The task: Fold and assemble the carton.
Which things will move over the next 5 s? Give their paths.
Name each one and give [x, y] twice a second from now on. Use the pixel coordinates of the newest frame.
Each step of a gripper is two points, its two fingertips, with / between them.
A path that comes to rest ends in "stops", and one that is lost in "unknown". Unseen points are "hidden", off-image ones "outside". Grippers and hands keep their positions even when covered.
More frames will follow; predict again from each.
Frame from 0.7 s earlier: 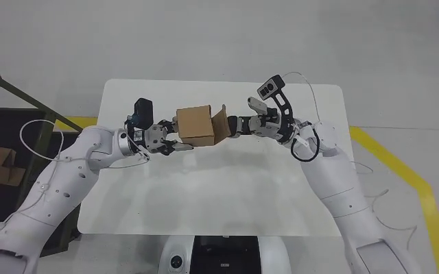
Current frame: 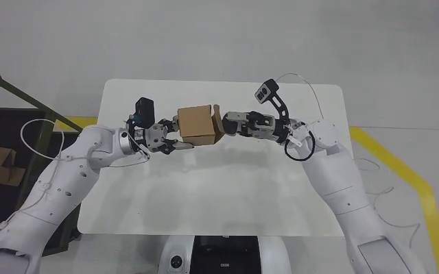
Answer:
brown cardboard carton: [200, 125] [202, 125] [203, 125] [201, 124] [199, 125] [199, 125] [198, 124] [198, 124] [198, 123] [202, 127] [207, 132]
robot's left gripper: [190, 120]/[194, 145] [190, 120]/[194, 145] [191, 120]/[195, 145] [191, 119]/[195, 144] [190, 121]/[194, 145] [191, 121]/[196, 146] [190, 120]/[195, 144] [192, 120]/[197, 144] [189, 121]/[194, 143] [197, 128]/[203, 147] [198, 129]/[204, 149]
robot's right gripper: [227, 115]/[222, 122] [224, 118]/[222, 122] [221, 119]/[221, 120] [220, 119]/[220, 120] [214, 123]/[214, 123] [212, 121]/[212, 122] [217, 116]/[217, 118] [211, 121]/[212, 121] [222, 109]/[222, 109] [228, 112]/[228, 112] [233, 120]/[233, 120]

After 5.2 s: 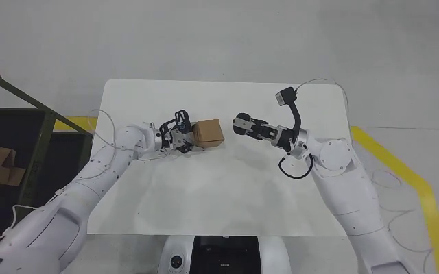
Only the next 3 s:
robot's left gripper: [196, 125]/[203, 151] [188, 112]/[197, 146] [160, 93]/[175, 125] [128, 87]/[149, 104] [107, 76]/[132, 92] stops
robot's right gripper: [234, 122]/[234, 121] [239, 117]/[239, 116] [264, 104]/[274, 101] [278, 106]/[302, 97] [294, 102]/[331, 89] [296, 101]/[335, 89] [296, 101]/[335, 89]

